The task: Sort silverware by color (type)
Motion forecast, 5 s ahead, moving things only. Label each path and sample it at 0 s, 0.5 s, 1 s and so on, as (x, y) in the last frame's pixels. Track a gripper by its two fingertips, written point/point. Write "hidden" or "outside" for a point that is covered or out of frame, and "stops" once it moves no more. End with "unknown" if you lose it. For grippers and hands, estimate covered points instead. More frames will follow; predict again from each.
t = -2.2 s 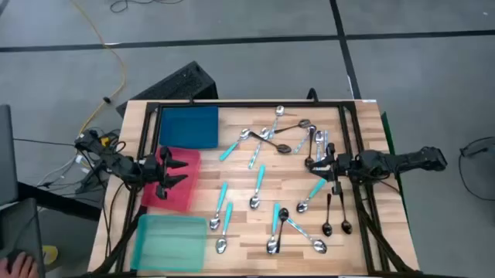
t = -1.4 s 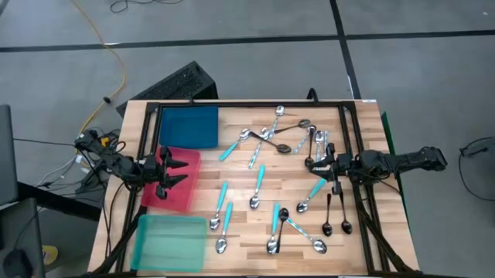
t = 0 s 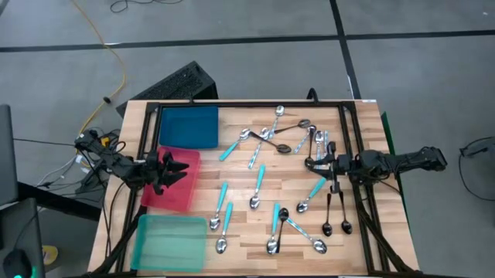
robot's left gripper: (189, 168)/(187, 174) (188, 162)/(186, 165) (186, 155)/(185, 157) (180, 145)/(179, 144) (173, 134)/(169, 132) (167, 129)/(162, 128) (158, 117)/(154, 117) (154, 106)/(152, 108) (157, 106)/(156, 110) (173, 120)/(173, 126) (178, 112)/(181, 117)
robot's right gripper: (308, 169)/(308, 163) (308, 168)/(308, 163) (311, 162)/(310, 159) (323, 140)/(321, 138) (337, 126)/(335, 124) (363, 108)/(362, 105) (361, 100)/(363, 92) (349, 107)/(352, 98) (331, 115)/(336, 105) (319, 130)/(325, 121) (318, 131)/(327, 126)

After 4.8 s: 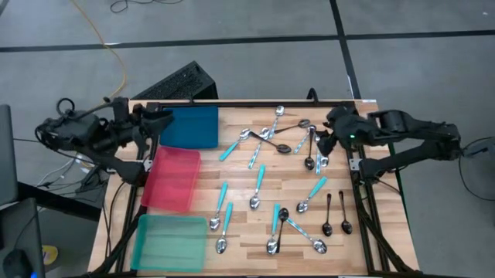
robot's left gripper: (173, 112)/(175, 117) (189, 117)/(193, 121) (203, 124)/(207, 130) (206, 118)/(213, 125) stops
robot's right gripper: (315, 132)/(322, 124) (318, 138)/(328, 134) (324, 149)/(334, 146) (320, 157)/(329, 156) (315, 151)/(324, 150) (317, 154)/(325, 153) (312, 153)/(320, 153) (311, 150)/(319, 150) (309, 146)/(317, 145) (308, 149)/(317, 148) (310, 150)/(315, 149)

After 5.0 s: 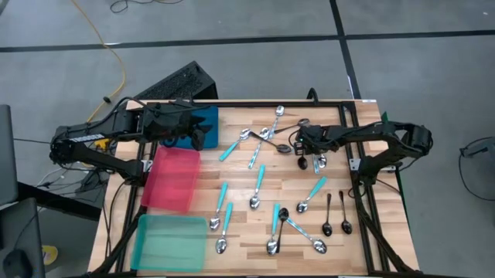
spoon with blue patterned handle: (313, 150) (312, 151) (303, 148) (286, 144) (266, 144) (247, 144) (220, 139) (201, 132) stops
robot's right gripper: (310, 150)/(315, 149) (312, 151)/(313, 151) (306, 145)/(307, 145) (278, 143)/(278, 142) (268, 146)/(268, 145) (247, 146)/(248, 145) (218, 140)/(218, 139) (195, 127)/(196, 126) (191, 120)/(191, 119) (192, 123)/(193, 122) (193, 126)/(194, 124)

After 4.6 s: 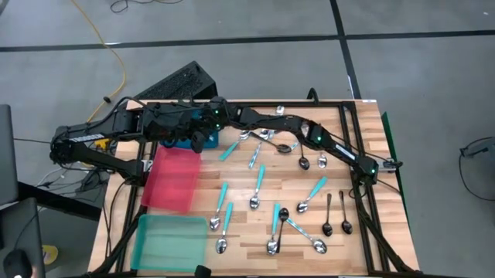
robot's right gripper: (193, 124)/(193, 123) (194, 126)/(194, 124) (196, 127)/(197, 125) (198, 131)/(199, 129) (200, 131)/(201, 129) (215, 106)/(217, 104) (257, 103)/(257, 100) (257, 124)/(257, 122) (272, 142)/(274, 136) (271, 146)/(273, 140) (270, 147)/(272, 141)

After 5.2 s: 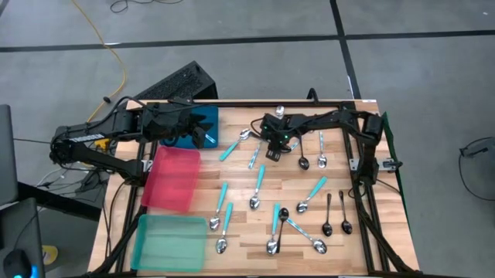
black spoon: (272, 144) (273, 145) (280, 141) (271, 140) (248, 141) (221, 145) (203, 151) (191, 160) (179, 168) (180, 175) (181, 181)
robot's left gripper: (205, 117)/(211, 123) (204, 117)/(211, 123) (204, 117)/(211, 123) (204, 117)/(211, 123) (204, 118)/(211, 123) (206, 120)/(212, 126) (205, 127)/(210, 132) (198, 128)/(202, 132) (195, 126)/(198, 129) stops
robot's right gripper: (271, 149)/(273, 143) (275, 147)/(275, 147) (279, 143)/(279, 142) (270, 142)/(270, 141) (249, 144)/(249, 144) (219, 147)/(219, 147) (193, 155)/(193, 155) (185, 163)/(185, 162) (179, 170)/(179, 169) (181, 180)/(180, 179) (182, 179)/(182, 179)

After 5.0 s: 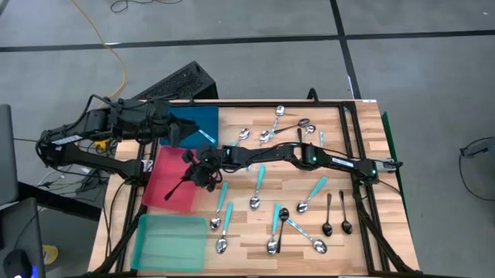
robot's right gripper: (182, 179)/(182, 179) (184, 179)/(183, 178) (182, 176)/(181, 175) (183, 176)/(180, 173) (187, 164)/(185, 160) (227, 142)/(226, 137) (251, 147)/(249, 144) (229, 150)/(227, 146) (229, 158)/(226, 153) (221, 186)/(213, 178) (220, 204)/(211, 198)

